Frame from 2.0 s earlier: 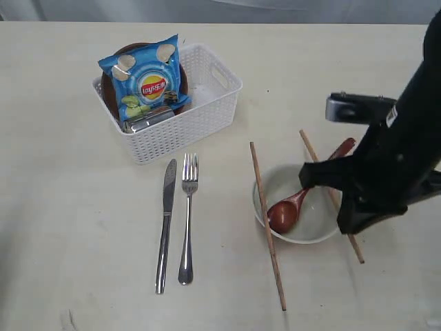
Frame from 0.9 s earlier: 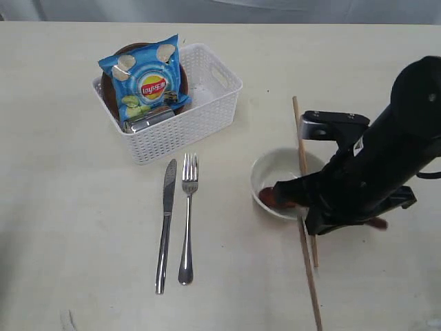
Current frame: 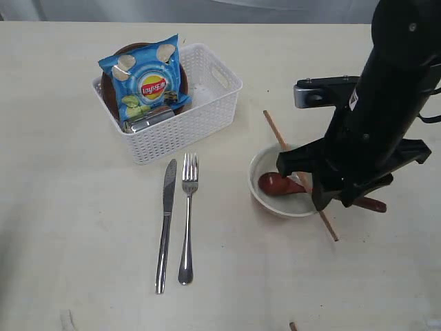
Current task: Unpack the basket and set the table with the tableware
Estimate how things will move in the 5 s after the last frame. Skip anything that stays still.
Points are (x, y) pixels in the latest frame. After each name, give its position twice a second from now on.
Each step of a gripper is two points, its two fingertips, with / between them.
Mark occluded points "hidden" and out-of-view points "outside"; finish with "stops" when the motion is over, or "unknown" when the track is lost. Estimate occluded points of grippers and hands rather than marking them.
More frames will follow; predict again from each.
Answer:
wooden chopstick: (294, 328) (294, 328) (294, 328) hidden hidden hidden hidden hidden hidden (290, 231) (288, 190)
robot's right gripper: (316, 205)/(344, 202) (325, 247)/(356, 237) outside outside outside outside outside outside outside (278, 269)/(283, 265) (285, 155)/(290, 152)

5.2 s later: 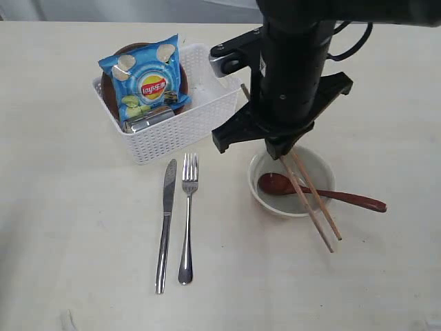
wooden chopstick: (287, 168) (282, 174) (283, 173) (279, 177) (275, 177) (277, 171) (275, 171) (278, 170) (280, 169) (288, 174) (289, 181)
wooden chopstick: (304, 175) (304, 175) (309, 179) (313, 180) (310, 174) stops
robot's right gripper: (274, 153)/(279, 150) (270, 158)/(274, 156) (269, 159)/(272, 157) (260, 162)/(278, 152) (237, 140)/(258, 129) (252, 164)/(272, 150) (254, 173)/(272, 159) (267, 172)/(270, 169) (271, 164)/(274, 162) (284, 165)/(288, 164) (285, 174)/(289, 173)

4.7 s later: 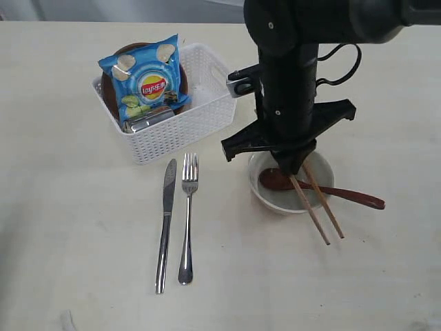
blue chips bag: (145, 80) (145, 80) (145, 80) (146, 80) (147, 82) (145, 78) (177, 49) (299, 17) (384, 89) (402, 116) (404, 128)
robot's right gripper: (286, 172)/(290, 170) (279, 175)/(295, 170) (231, 114)/(260, 102) (146, 71)/(170, 31) (156, 90)/(164, 47) (143, 68)/(143, 67) (151, 16)/(151, 16) outside (416, 72)/(416, 72) (294, 34)/(326, 27) (142, 60)/(160, 29)

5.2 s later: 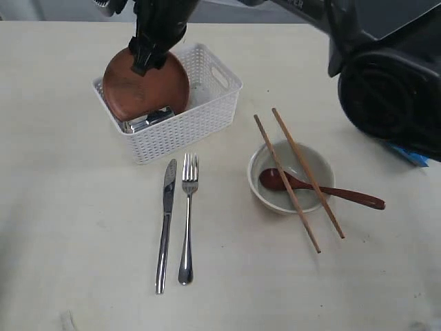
white plastic basket: (169, 103) (168, 106) (160, 109) (158, 106) (158, 106) (158, 106) (158, 106) (156, 108) (153, 112) stops
brown wooden plate: (145, 84) (144, 88) (145, 90) (180, 70) (184, 85) (184, 86) (184, 86) (181, 84) (177, 70) (229, 28) (320, 54)
steel cup: (150, 124) (148, 127) (140, 130) (136, 120) (134, 123) (134, 123) (134, 123) (133, 125) (129, 129) stops
robot's right gripper: (140, 65)/(157, 34) (147, 69)/(155, 51) (163, 62)/(164, 61) (179, 7)/(179, 7) (196, 18)/(204, 11) (177, 70)/(198, 53) (177, 62)/(197, 42) (181, 74)/(186, 67) (177, 35)/(181, 31) outside (337, 38)/(344, 38)

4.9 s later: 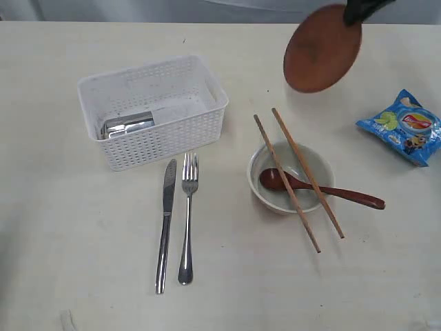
blue chips bag: (404, 128) (404, 128) (404, 128) (404, 128) (402, 127) (403, 105) (350, 72) (309, 76) (305, 89) stops
brown wooden plate: (322, 49) (307, 85) (302, 94) stops
robot's right gripper: (343, 26)/(349, 25) (332, 69)/(338, 70) (326, 80)/(350, 84) (403, 115)/outside (388, 127)/(431, 139) (407, 131)/(407, 132) (356, 60)/(357, 60) (300, 85)/(309, 86) (259, 54)/(287, 58) (132, 103)/(162, 105) (111, 119)/(140, 123)

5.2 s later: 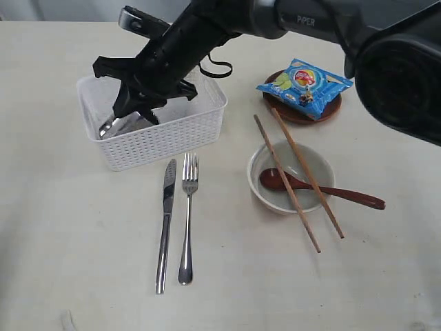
white plastic basket: (153, 112) (153, 112) (150, 112) (133, 111) (114, 115) (84, 134) (72, 141) stops
steel cup: (127, 129) (127, 95) (209, 26) (208, 61) (208, 88) (214, 82) (211, 87) (203, 99) stops
robot's right gripper: (114, 112)/(125, 114) (103, 84)/(107, 85) (210, 7)/(214, 6) (220, 80)/(224, 80) (174, 84)/(178, 85) (157, 78)/(161, 78) (187, 91)/(191, 90) (171, 98)/(201, 94) (182, 2)/(184, 2) outside outside

